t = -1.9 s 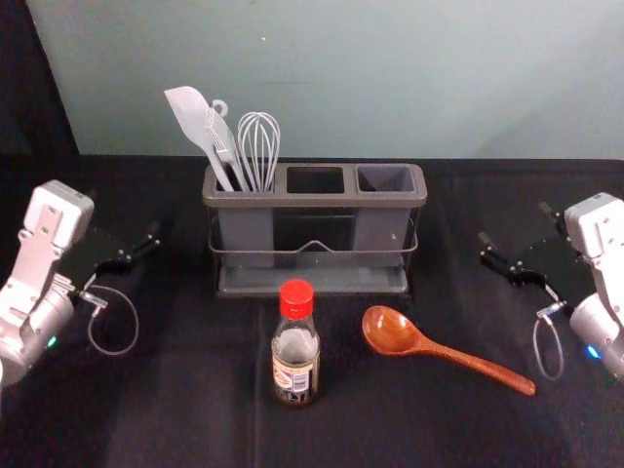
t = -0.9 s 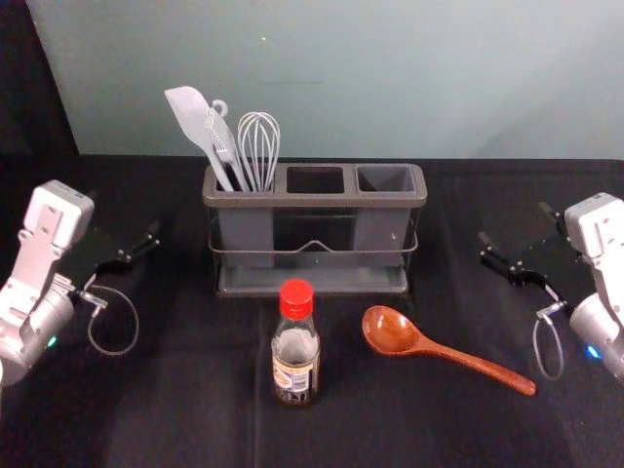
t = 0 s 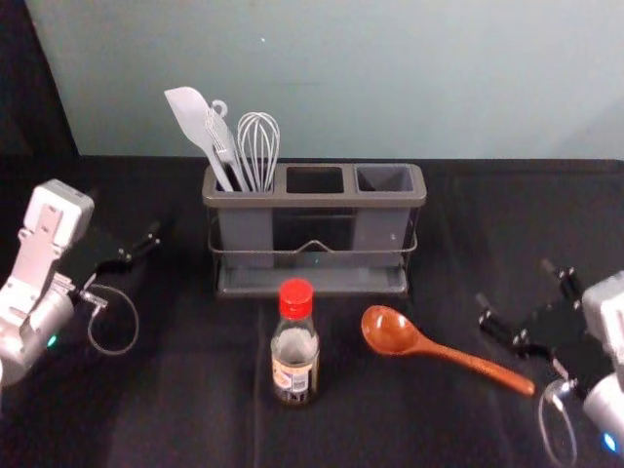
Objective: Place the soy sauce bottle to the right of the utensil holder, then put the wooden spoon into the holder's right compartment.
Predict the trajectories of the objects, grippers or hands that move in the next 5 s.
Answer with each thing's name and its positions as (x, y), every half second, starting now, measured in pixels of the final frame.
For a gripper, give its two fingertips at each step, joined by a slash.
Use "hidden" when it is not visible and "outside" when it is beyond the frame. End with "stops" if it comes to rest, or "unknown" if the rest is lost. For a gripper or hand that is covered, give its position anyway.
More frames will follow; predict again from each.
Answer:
red-capped soy sauce bottle: (295, 345) (295, 345) (295, 345) (295, 345) (295, 345) (295, 345) (295, 345) (289, 344) (299, 305) (343, 278) (389, 260)
robot's right gripper: (485, 302)/(545, 268) (423, 345)/(484, 303) (331, 370)/(391, 321) (284, 340)/(342, 289) (262, 315)/(318, 266) (259, 312)/(315, 264) (263, 307)/(307, 269) (260, 306)/(282, 286) (268, 261)/(291, 241) (327, 232)/(351, 212) (357, 214)/(381, 195)

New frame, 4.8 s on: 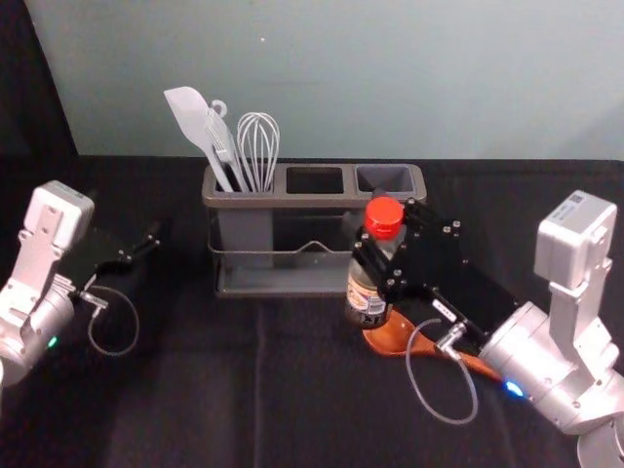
red-capped soy sauce bottle: (374, 264) (411, 255) (448, 246) (466, 241) (463, 228) (453, 215) (444, 217) (439, 223) stops
robot's right gripper: (353, 219)/(377, 200) (379, 207)/(403, 189) (436, 191)/(461, 175) (459, 191)/(482, 179) (458, 174)/(480, 164) (451, 161)/(471, 154) (440, 163)/(460, 156) (428, 171)/(463, 158) (438, 152)/(495, 128) (448, 180)/(508, 152) (411, 298)/(463, 258)

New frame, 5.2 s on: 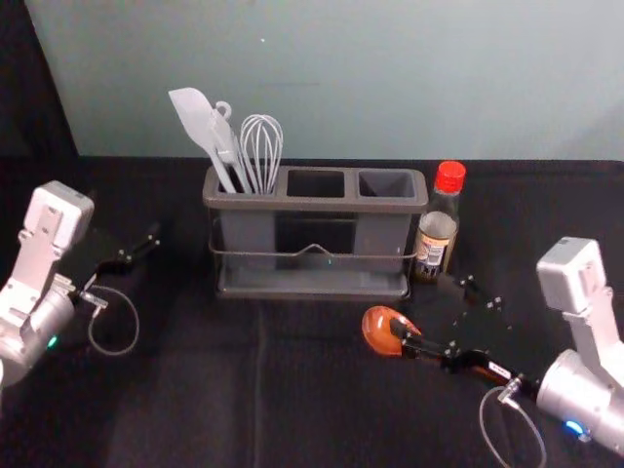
wooden spoon: (435, 348) (435, 348) (436, 347) (436, 347) (438, 344) (436, 347) (435, 349) (435, 348) (435, 348) (434, 338) (434, 334)
robot's right gripper: (398, 325)/(444, 281) (382, 347)/(418, 301) (379, 346)/(410, 299) (380, 345)/(410, 298) (376, 358)/(404, 311) (381, 354)/(410, 308) (377, 353)/(406, 307) (377, 352)/(406, 306) (378, 346)/(402, 307) (375, 333)/(400, 292) (377, 330)/(402, 290)

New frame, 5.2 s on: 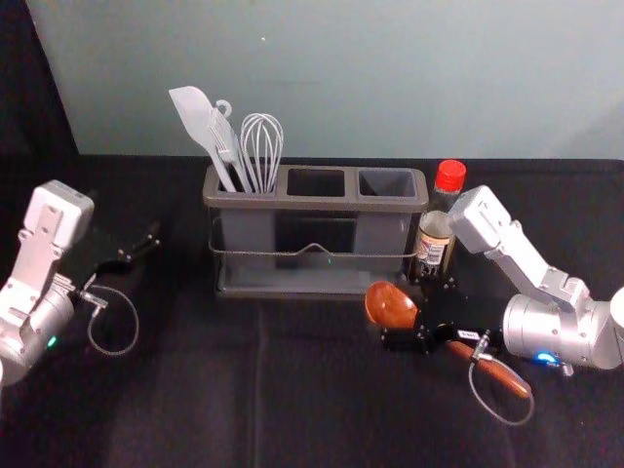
wooden spoon: (434, 334) (434, 334) (434, 334) (434, 334) (435, 324) (437, 270) (428, 179) (406, 107) (379, 61) (365, 70) (364, 105)
robot's right gripper: (377, 330)/(402, 290) (376, 330)/(402, 290) (376, 330)/(402, 290) (376, 330)/(402, 290) (377, 325)/(404, 285) (379, 261)/(412, 218) (373, 159)/(416, 115) (355, 68)/(404, 26) (332, 20)/outside (328, 31)/(372, 6) (327, 73)/(369, 49)

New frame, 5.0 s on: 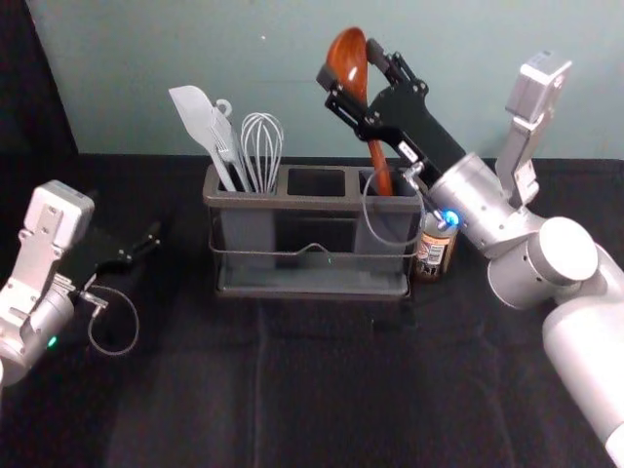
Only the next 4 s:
wooden spoon: (364, 105) (371, 163) (373, 188) stops
robot's right gripper: (327, 73)/(369, 49) (330, 113)/(370, 87) (328, 89)/(379, 54) (410, 33)/outside (498, 59)/(560, 30) (491, 162)/(545, 140) (479, 197)/(531, 176) stops

